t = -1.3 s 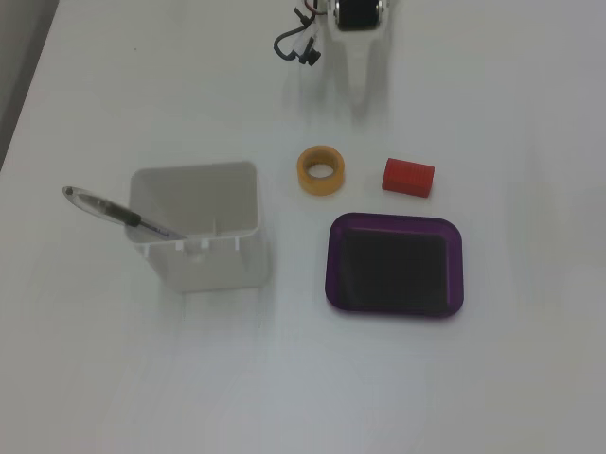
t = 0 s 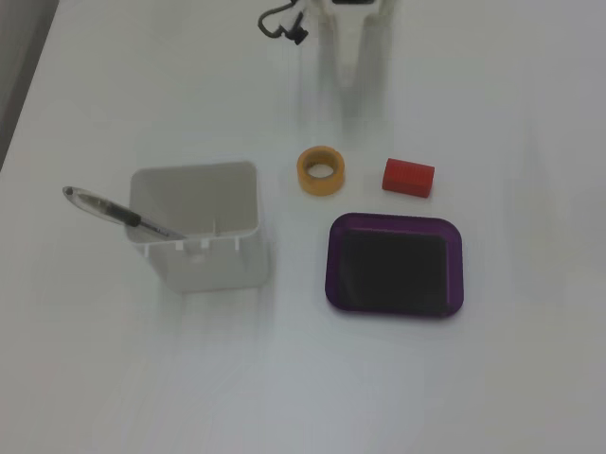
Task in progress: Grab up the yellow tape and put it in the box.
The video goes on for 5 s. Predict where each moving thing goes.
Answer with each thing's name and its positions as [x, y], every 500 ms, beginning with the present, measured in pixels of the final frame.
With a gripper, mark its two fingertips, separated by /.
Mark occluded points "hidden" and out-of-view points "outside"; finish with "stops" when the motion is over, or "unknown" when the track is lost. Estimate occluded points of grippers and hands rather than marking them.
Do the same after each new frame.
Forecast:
yellow tape roll: [321, 170] [321, 170] [321, 170] [324, 158] [375, 125] [435, 118] [410, 177] [384, 237] [369, 273] stops
gripper: [341, 78]/[342, 79] [325, 107]/[326, 117] [324, 145]/[325, 157] [323, 156]/[323, 157] [358, 113]/[359, 113] [442, 141]/[443, 141] [368, 239]/[369, 239] [371, 241]/[372, 244] [365, 214]/[368, 223] [370, 19]/[371, 22] [351, 36]/[351, 40]

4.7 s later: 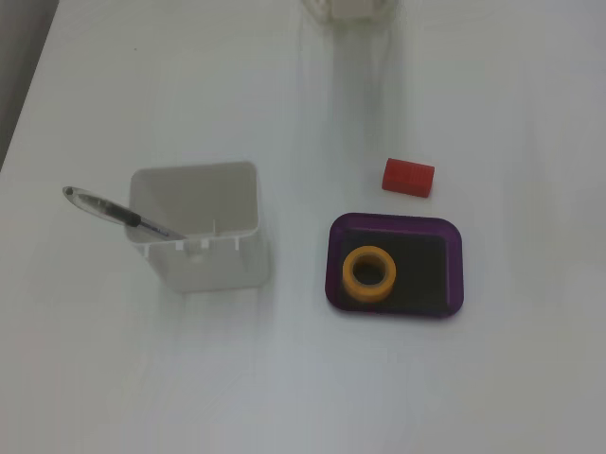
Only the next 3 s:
gripper: outside [332, 66]/[330, 70] [331, 94]/[330, 96] [330, 103]/[329, 105] [332, 100]/[331, 100] stops

